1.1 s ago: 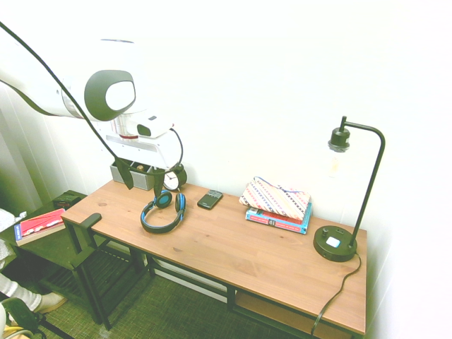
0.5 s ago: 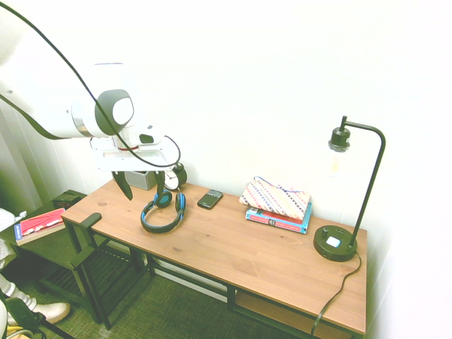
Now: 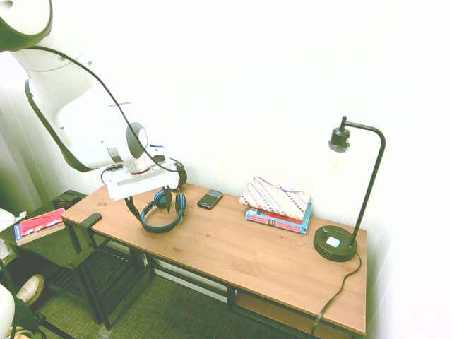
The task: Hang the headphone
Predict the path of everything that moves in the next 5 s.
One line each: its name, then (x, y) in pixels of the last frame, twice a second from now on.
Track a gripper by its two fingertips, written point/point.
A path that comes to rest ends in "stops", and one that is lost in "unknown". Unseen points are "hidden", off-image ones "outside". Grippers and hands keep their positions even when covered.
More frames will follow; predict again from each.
black and blue headphones: (164, 211) (164, 211) (164, 211) (165, 212) (166, 214) (163, 211) (114, 180) (65, 230) (63, 258) (78, 262) (83, 264)
gripper: (168, 211)/(143, 219) (165, 222)/(141, 232) (161, 224)/(137, 235) (155, 226)/(139, 233) (150, 227)/(144, 230) (137, 218)/(136, 218) (85, 188)/(85, 188) (39, 232)/(39, 231) (46, 254)/(46, 254) (64, 253)/(64, 253) (72, 253)/(72, 253)

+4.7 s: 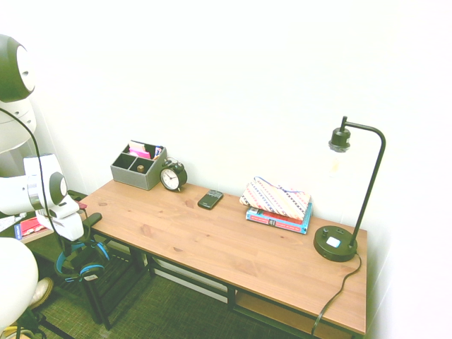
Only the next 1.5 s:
black and blue headphones: (83, 261) (82, 268) (98, 266) (91, 271)
gripper: (69, 253)/(69, 253) (75, 252)/(72, 250) (74, 219)/(65, 214) (92, 204)/(72, 200)

